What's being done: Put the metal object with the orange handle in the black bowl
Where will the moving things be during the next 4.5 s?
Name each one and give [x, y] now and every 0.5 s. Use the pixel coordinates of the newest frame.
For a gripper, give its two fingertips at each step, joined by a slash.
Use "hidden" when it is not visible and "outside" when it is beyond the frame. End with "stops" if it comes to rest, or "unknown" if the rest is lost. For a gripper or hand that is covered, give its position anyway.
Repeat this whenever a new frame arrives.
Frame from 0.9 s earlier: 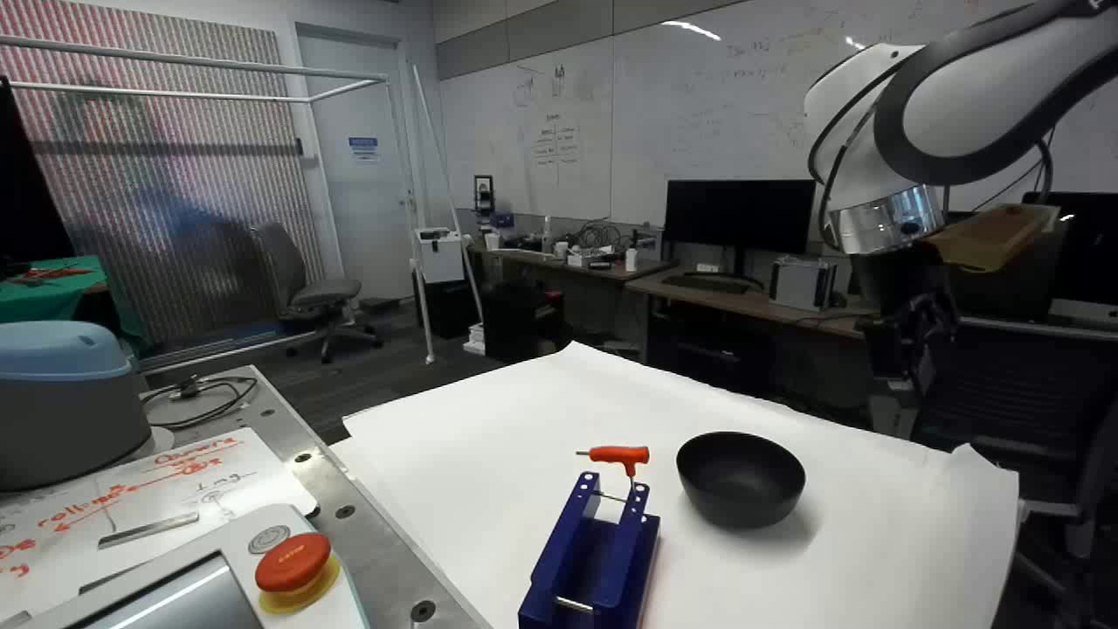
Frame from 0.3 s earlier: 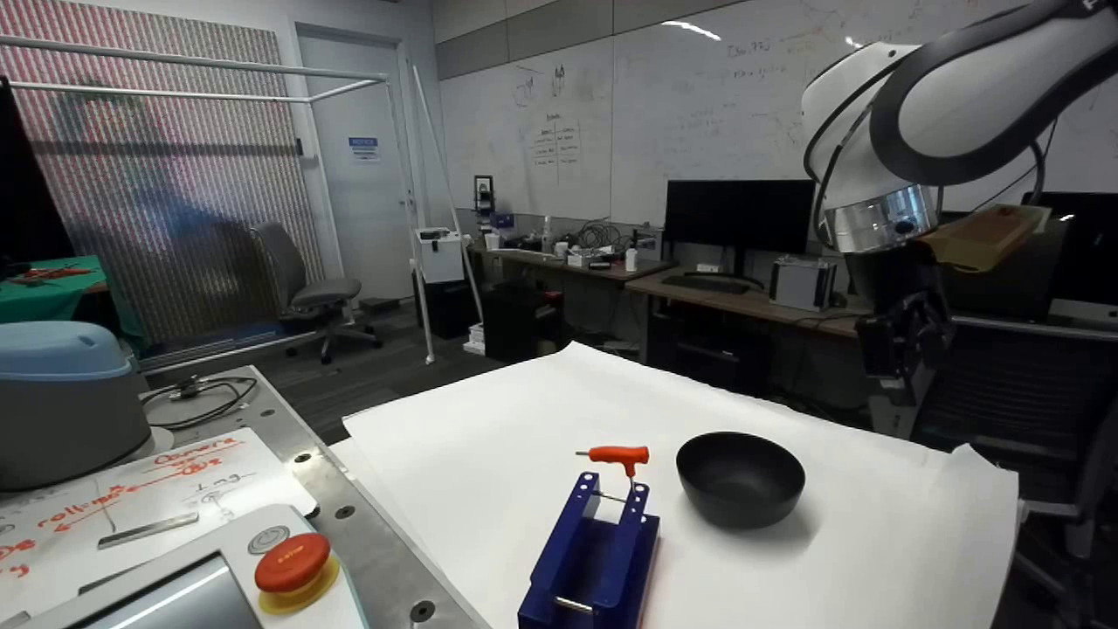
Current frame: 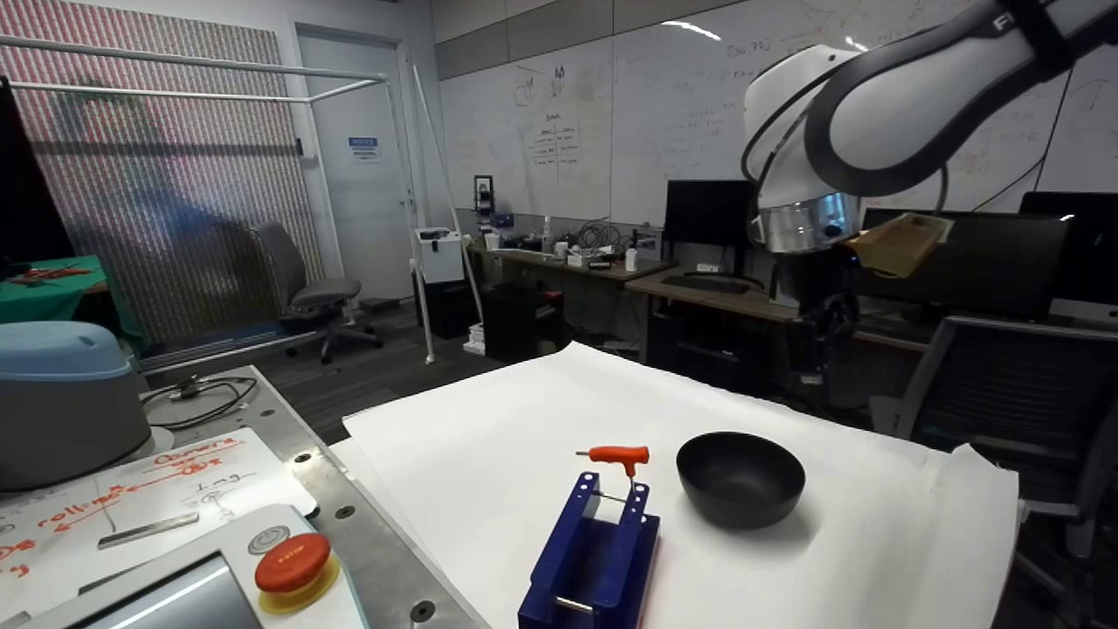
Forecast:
orange-handled metal hex key: [622, 479] [622, 479] [622, 479] [622, 468] [622, 458] [625, 434] [656, 388] [721, 414] [715, 460] [693, 467]
gripper: [846, 366]/[822, 400] [718, 384]/[697, 420] [667, 430]/[651, 469] [638, 456]/[627, 487] [629, 463]/[625, 472] [623, 423]/[618, 431] [652, 352]/[644, 361] [724, 402]/[716, 411] [743, 425]/[725, 448] [729, 369]/[700, 403]

